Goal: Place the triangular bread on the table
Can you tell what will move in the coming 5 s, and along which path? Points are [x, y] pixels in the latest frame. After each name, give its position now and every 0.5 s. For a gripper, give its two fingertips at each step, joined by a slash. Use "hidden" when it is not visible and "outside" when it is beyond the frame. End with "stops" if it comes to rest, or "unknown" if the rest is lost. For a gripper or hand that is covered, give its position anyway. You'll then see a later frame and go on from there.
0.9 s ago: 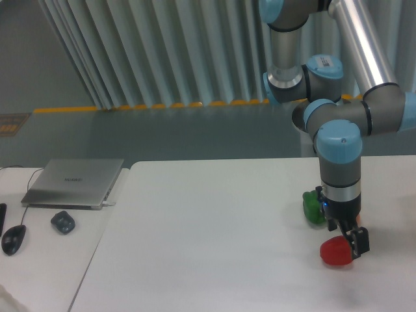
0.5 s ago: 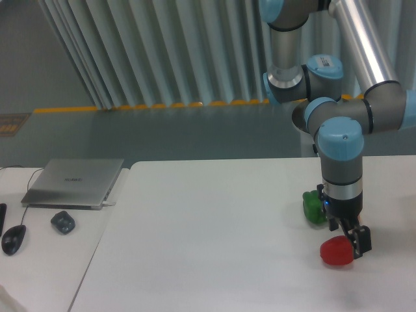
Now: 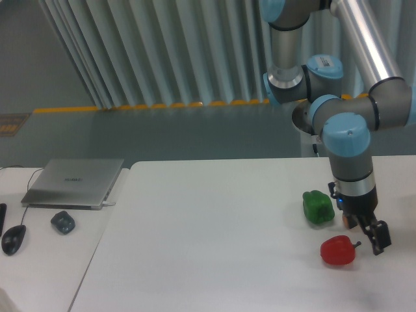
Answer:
gripper: [380, 250]/[355, 226] [415, 246]/[391, 220] outside outside outside outside outside outside outside outside outside

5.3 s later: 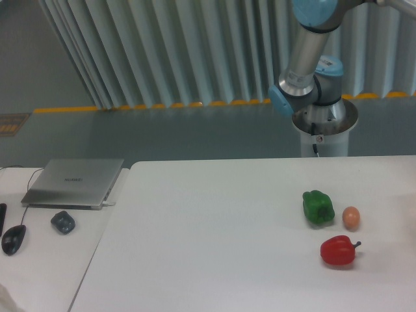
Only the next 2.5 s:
triangular bread: hidden [389, 235] [388, 241] [388, 247] [384, 249] [383, 249]
gripper: outside [402, 235]/[394, 231] [381, 246]/[374, 241] [391, 251]/[378, 244] [409, 254]/[372, 236] [403, 251]/[368, 231]

